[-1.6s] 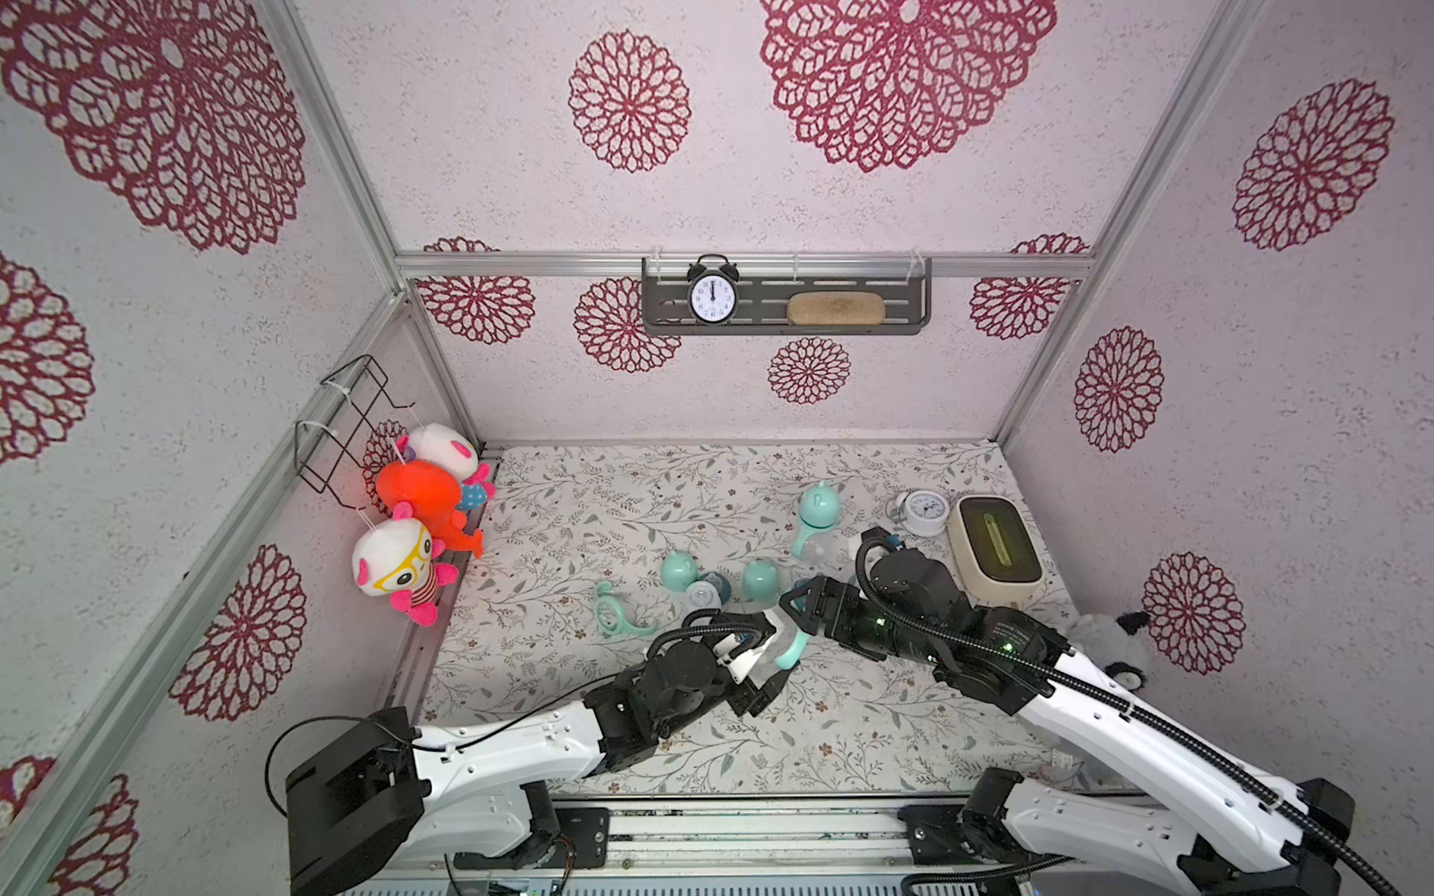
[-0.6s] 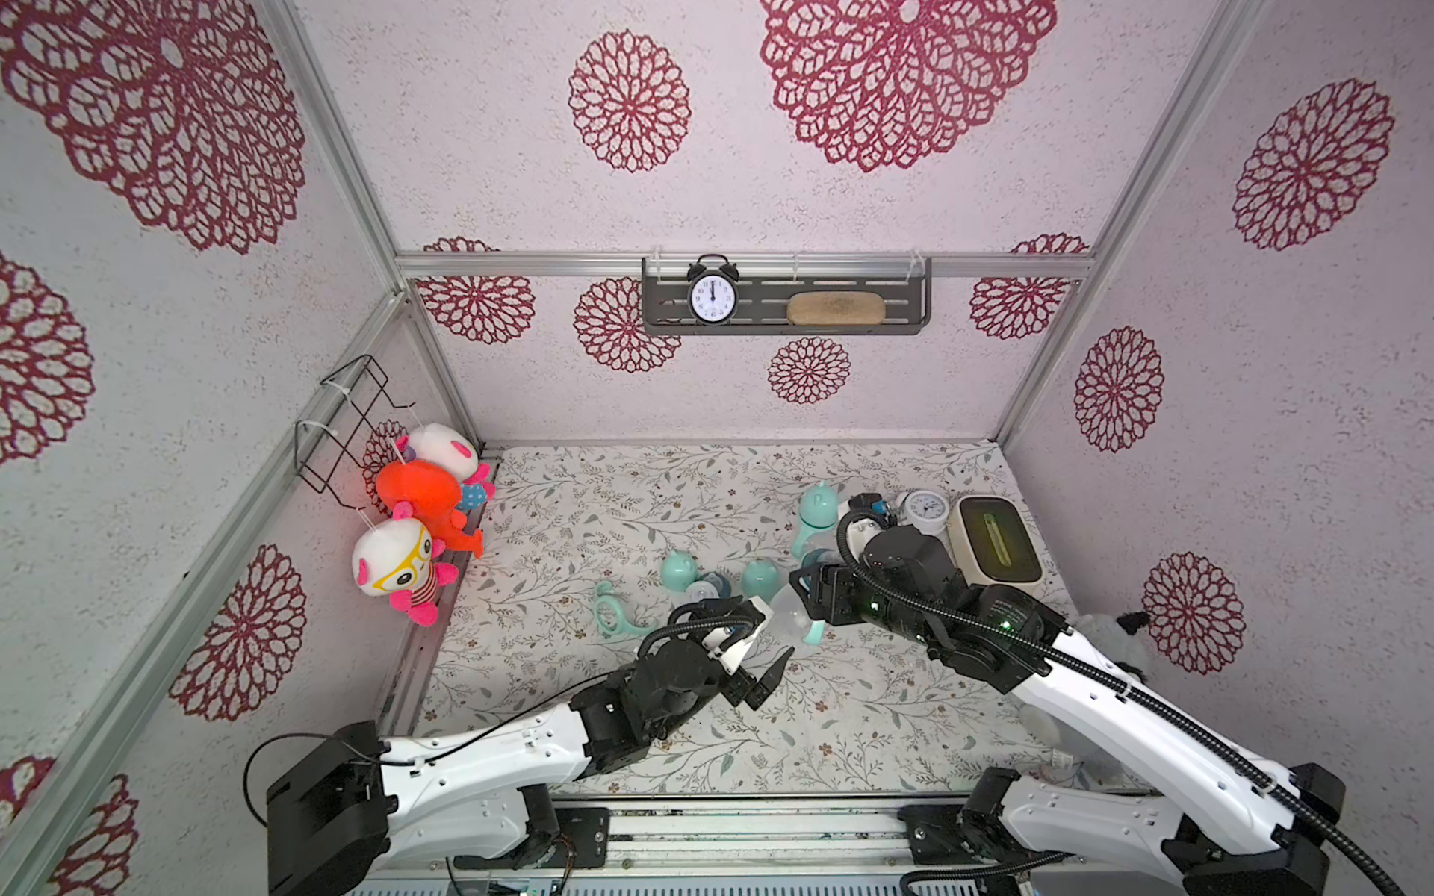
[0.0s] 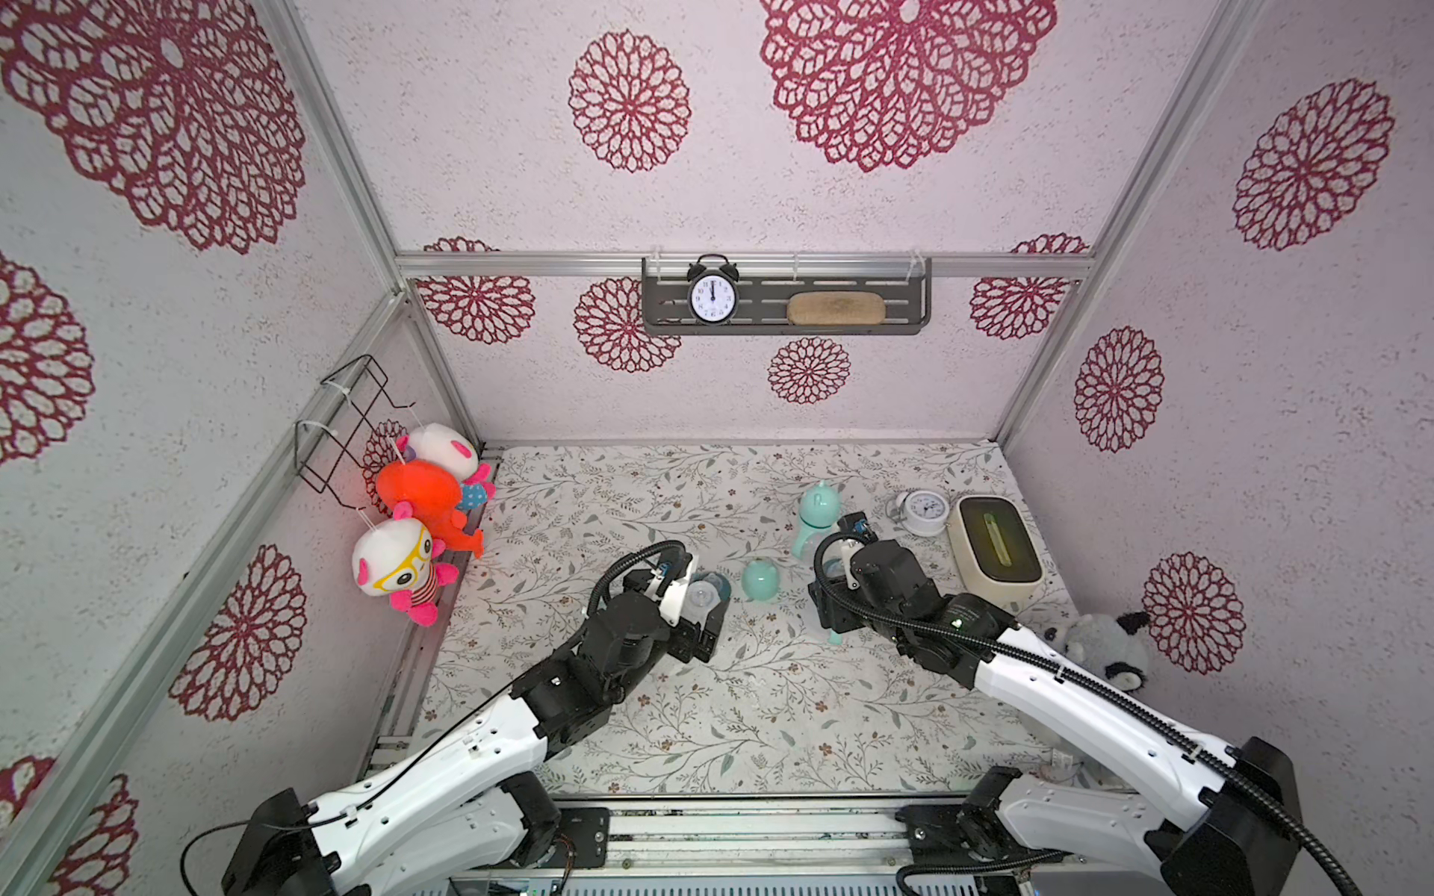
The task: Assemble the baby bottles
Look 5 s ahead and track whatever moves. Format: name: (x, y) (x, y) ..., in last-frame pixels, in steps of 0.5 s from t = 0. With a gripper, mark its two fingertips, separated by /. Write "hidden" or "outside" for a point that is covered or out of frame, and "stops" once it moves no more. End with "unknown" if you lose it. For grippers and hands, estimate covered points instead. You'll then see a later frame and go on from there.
robot's left gripper: (669, 572)/(726, 601) (639, 560)/(696, 578) (641, 562)/(696, 579) (642, 562)/(698, 579) (640, 562)/(695, 578) (625, 565)/(682, 577) stops
robot's right gripper: (812, 588)/(853, 578) (808, 586)/(845, 576) (802, 586)/(838, 575) (796, 583)/(841, 569) (790, 560)/(840, 541) (753, 559)/(794, 532) (736, 566)/(770, 538) (740, 576)/(769, 550) (745, 593)/(771, 568) (744, 599)/(769, 574) (742, 601)/(766, 579)

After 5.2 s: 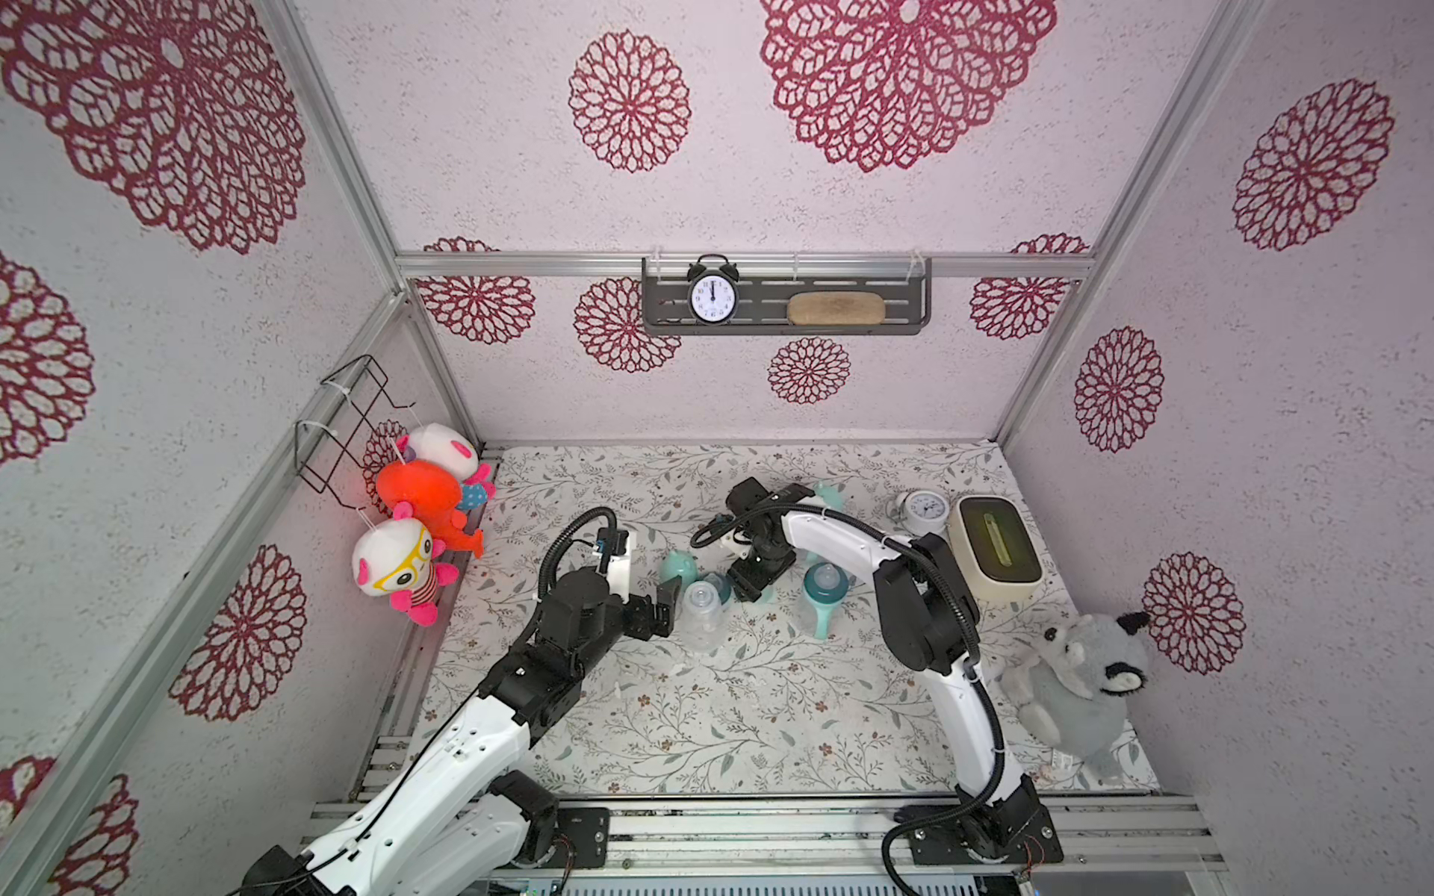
mint dome cap: (762, 578) hidden hidden hidden hidden (827, 574) stops
robot's left gripper: (622, 568)/(678, 580) (626, 570)/(682, 583) (645, 574)/(698, 592) (661, 579)/(709, 603) stops
robot's right gripper: (741, 596)/(765, 574) (739, 554)/(768, 532) (757, 538)/(792, 513) (806, 548)/(846, 528) (815, 569)/(853, 553) (810, 580)/(847, 564) (809, 584)/(846, 568) (808, 587)/(845, 570) (807, 590)/(845, 573) (806, 591)/(845, 574) (803, 579)/(844, 562)

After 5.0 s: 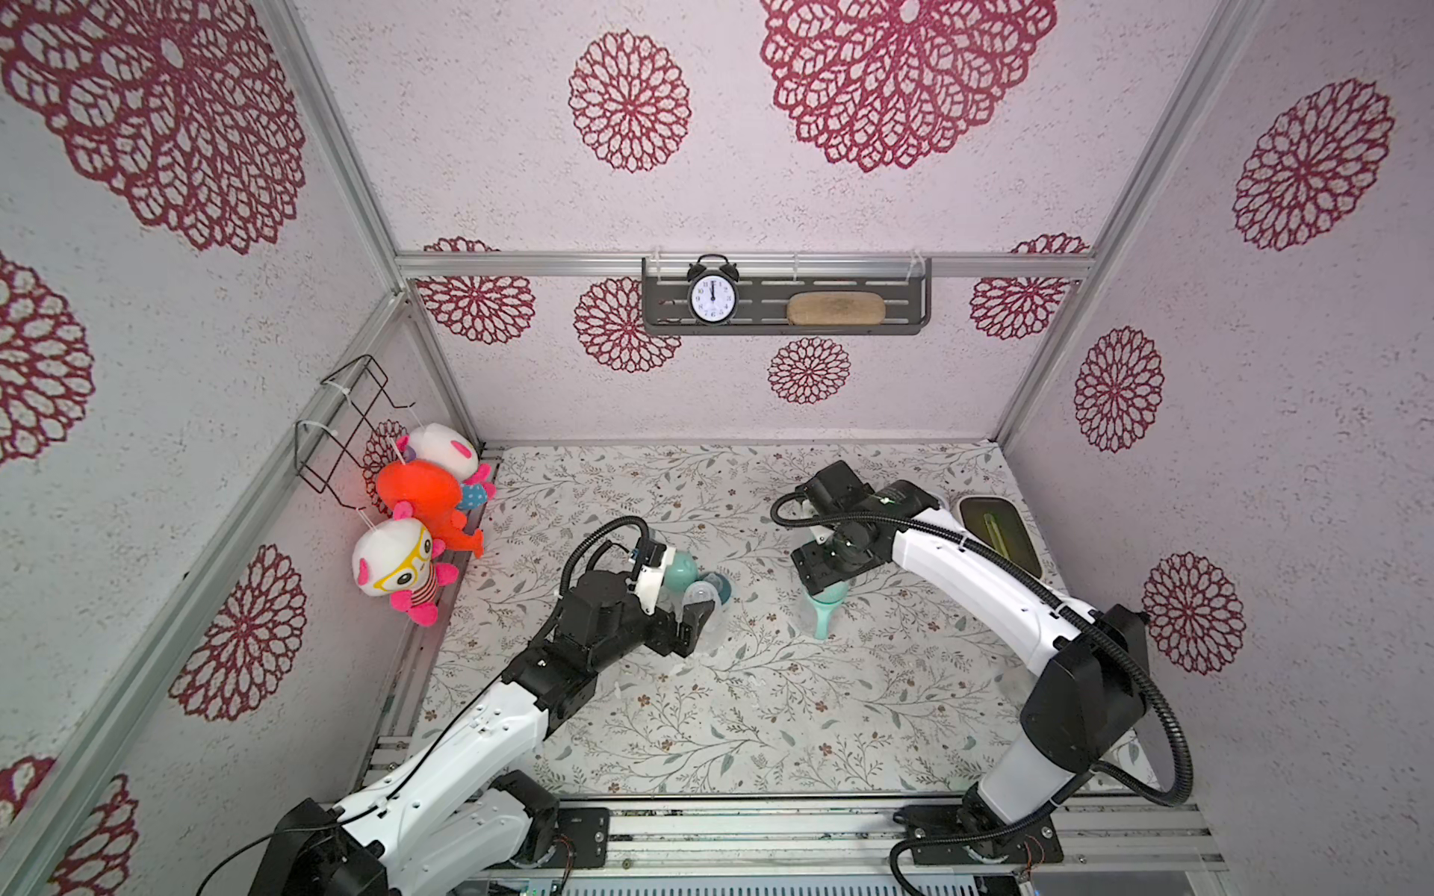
robot's left gripper: (665, 582)/(714, 607) (658, 577)/(708, 602) (623, 558)/(681, 570) (575, 564)/(638, 560) (561, 573)/(623, 562) (564, 575)/(625, 566) (578, 580)/(637, 575) (621, 594)/(674, 604) (654, 591)/(701, 623) (673, 588)/(715, 626) (672, 579)/(715, 618)
robot's right gripper: (803, 579)/(844, 562) (797, 559)/(844, 538) (755, 570)/(800, 539) (713, 614)/(754, 575) (687, 625)/(725, 587) (679, 626)/(711, 594) (681, 619)/(707, 596) (685, 575)/(714, 553) (681, 573)/(708, 550) (672, 586)/(697, 561) (668, 582)/(693, 557)

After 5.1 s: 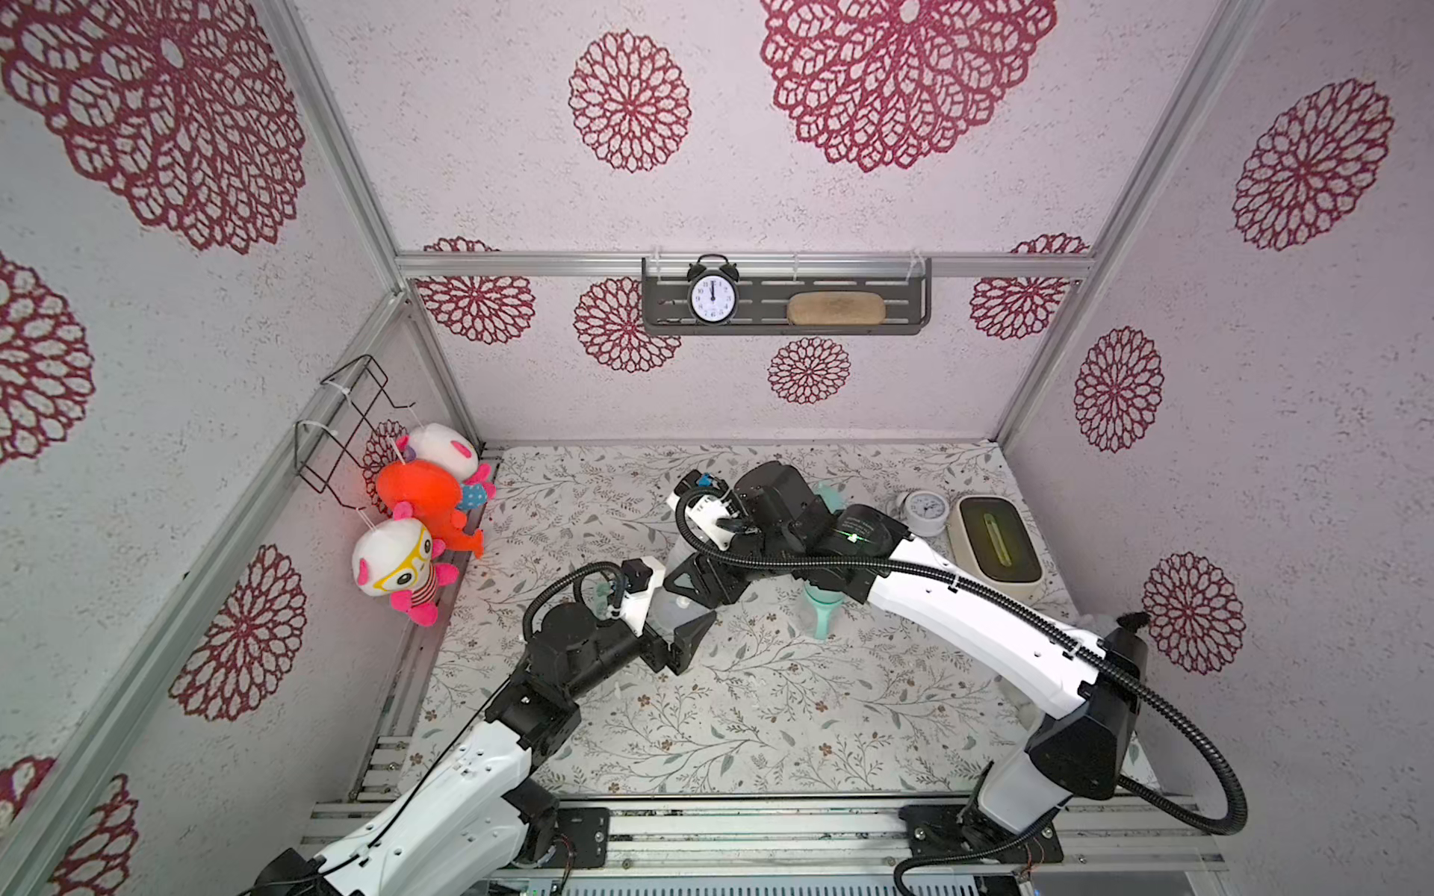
clear bottle body: (677, 609) (677, 607) (677, 603) (664, 557) (636, 519) (621, 518) stops
robot's left gripper: (671, 577)/(715, 617) (676, 581)/(712, 614) (670, 580)/(708, 612) (650, 567)/(693, 591) (609, 538)/(658, 551) (592, 536)/(644, 544) stops
robot's right gripper: (668, 582)/(692, 557) (668, 577)/(693, 553) (664, 573)/(698, 540) (704, 572)/(738, 535) (697, 630)/(724, 596) (664, 656)/(680, 623) (638, 645)/(650, 612) (633, 642)/(640, 623) (636, 647)/(641, 633) stops

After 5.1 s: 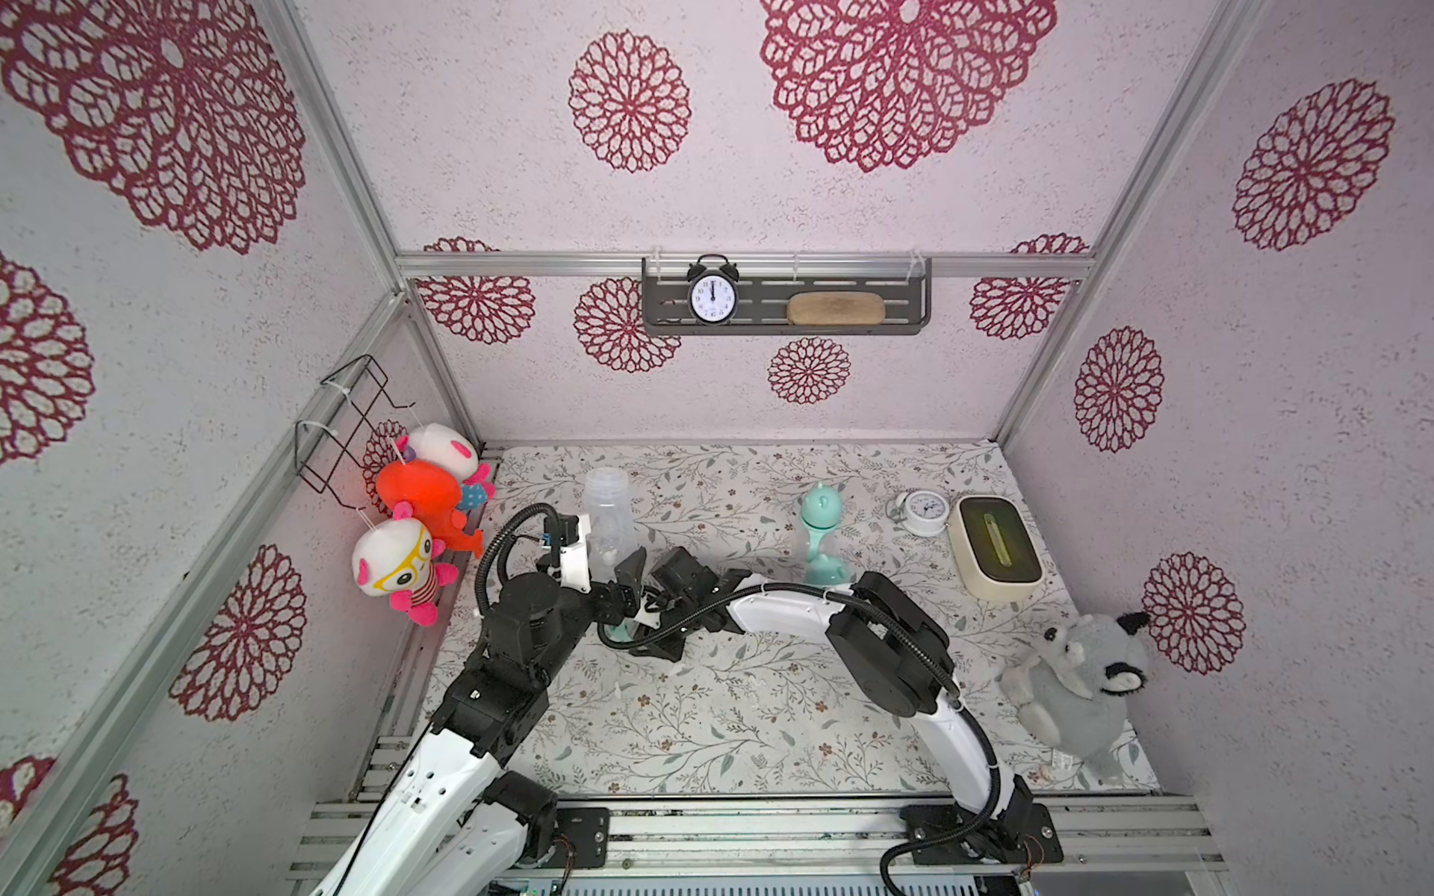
clear bottle body: (609, 520) (605, 520) (612, 533) (624, 547) (639, 560) (654, 569) (661, 576) (657, 571) (654, 569) stops
mint handle ring: (616, 614) (616, 614) (654, 600) (689, 563) (715, 522) (692, 500) (668, 515) (661, 525) (656, 532) stops
robot's left gripper: (590, 545)/(641, 552) (587, 545)/(638, 551) (596, 557)/(645, 566) (605, 559)/(653, 572) (626, 569)/(670, 587) (646, 566)/(688, 590) (651, 559)/(693, 584) stops
robot's right gripper: (632, 653)/(636, 639) (630, 646)/(632, 640) (649, 633)/(652, 628) (688, 588)/(691, 585) (697, 556)/(700, 552) (672, 547)/(673, 543) (647, 565)/(648, 561) (640, 572)/(641, 568) (636, 581)/(636, 577) (635, 586)/(636, 582) (638, 605)/(646, 582)

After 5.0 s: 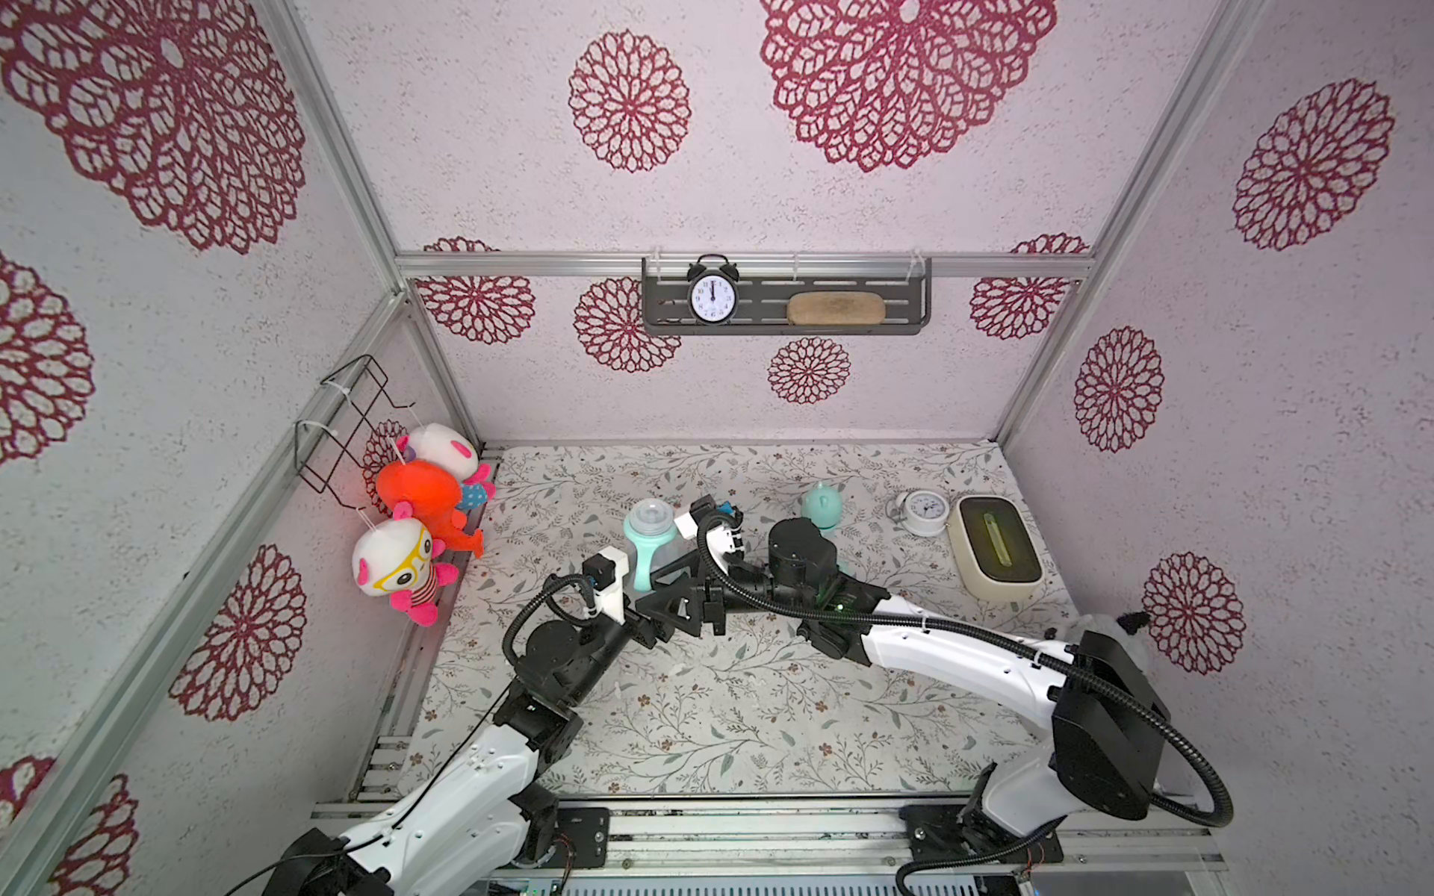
clear bottle body: (648, 562) (636, 556) (626, 551) (629, 564) (634, 579) (627, 582) (624, 583) (633, 589) (653, 598) (678, 614) (700, 628)
mint handle ring: (650, 531) (634, 524) (621, 524) (625, 539) (631, 557) (625, 561) (622, 563) (634, 566) (656, 576) (686, 589) (715, 602)
teal nipple collar: hidden (713, 589) (713, 589) (713, 589) (713, 589) (713, 589) (712, 589) (713, 583) (728, 551) (741, 552) (746, 580)
robot's left gripper: (643, 555)/(686, 577) (626, 550)/(671, 569) (614, 549)/(661, 568) (620, 567)/(664, 587) (624, 586)/(667, 607) (618, 589)/(662, 608) (612, 590)/(657, 609) (624, 593)/(667, 614) (643, 602)/(684, 626) (672, 621)/(709, 650) (697, 623)/(733, 657)
robot's right gripper: (637, 604)/(644, 581) (678, 602)/(693, 576) (700, 593)/(728, 564) (703, 605)/(733, 576) (699, 605)/(728, 576) (696, 605)/(721, 578) (699, 607)/(722, 583) (701, 595)/(725, 573) (715, 557)/(743, 537) (735, 561)/(764, 540) (745, 605)/(769, 585)

